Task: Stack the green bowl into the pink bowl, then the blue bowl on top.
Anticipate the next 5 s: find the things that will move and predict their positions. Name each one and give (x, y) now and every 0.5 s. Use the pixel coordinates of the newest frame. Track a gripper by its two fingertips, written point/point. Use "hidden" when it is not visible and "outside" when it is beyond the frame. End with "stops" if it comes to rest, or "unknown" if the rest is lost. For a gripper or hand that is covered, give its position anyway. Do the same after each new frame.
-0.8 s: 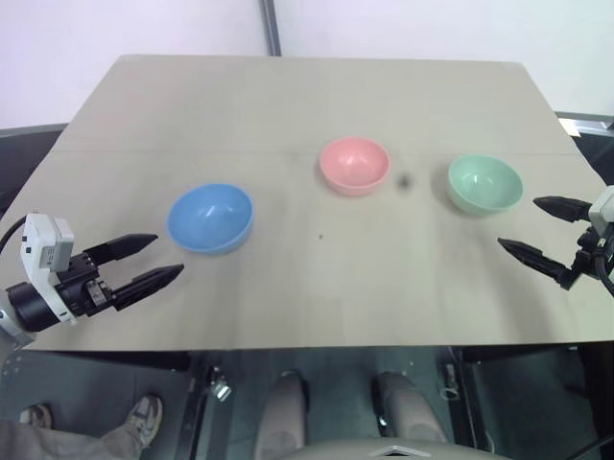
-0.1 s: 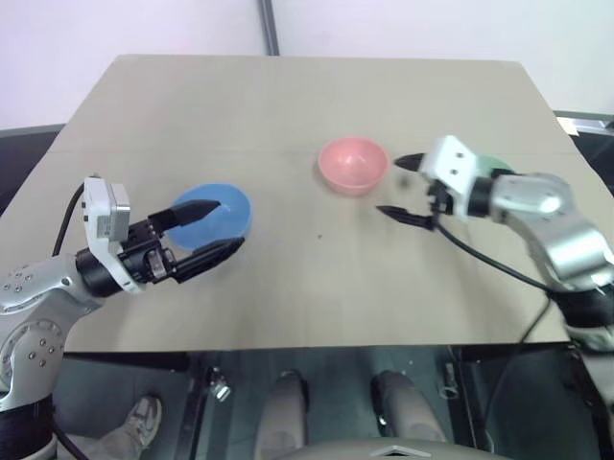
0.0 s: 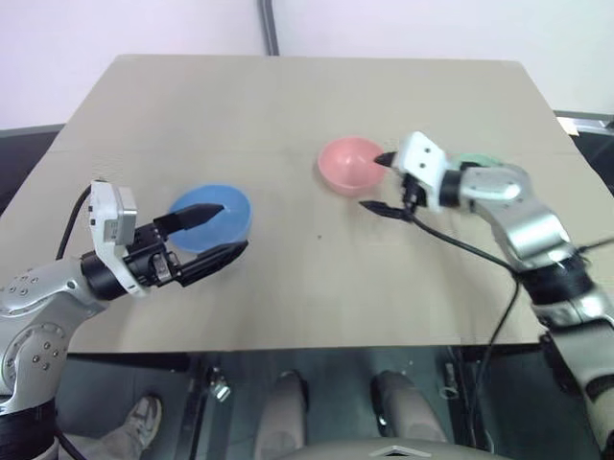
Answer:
pink bowl: (354, 166) (340, 186) (327, 207) (316, 223) stops
green bowl: (485, 184) (485, 184) (485, 184) (485, 184) (481, 181) (437, 168) (377, 181) (323, 214) stops
blue bowl: (210, 218) (210, 218) (210, 218) (210, 218) (210, 218) (210, 218) (210, 218) (210, 218) (199, 216) (204, 213) (258, 164)
left gripper: (224, 207)/(248, 241) (223, 209)/(248, 244) (222, 210)/(247, 246) (225, 211)/(249, 247) (237, 208)/(259, 243) (236, 207)/(259, 240) (219, 210)/(246, 240) (195, 215)/(230, 241) (188, 220)/(219, 243) (208, 223)/(231, 246) (256, 196)/(275, 210)
right gripper: (373, 160)/(359, 202) (351, 183)/(341, 223) (329, 205)/(323, 244) (337, 203)/(332, 240) (435, 178)/(420, 202) (432, 183)/(412, 198) (374, 181)/(358, 208) (314, 183)/(308, 231) (351, 196)/(346, 248) (370, 197)/(365, 249) (399, 190)/(389, 240)

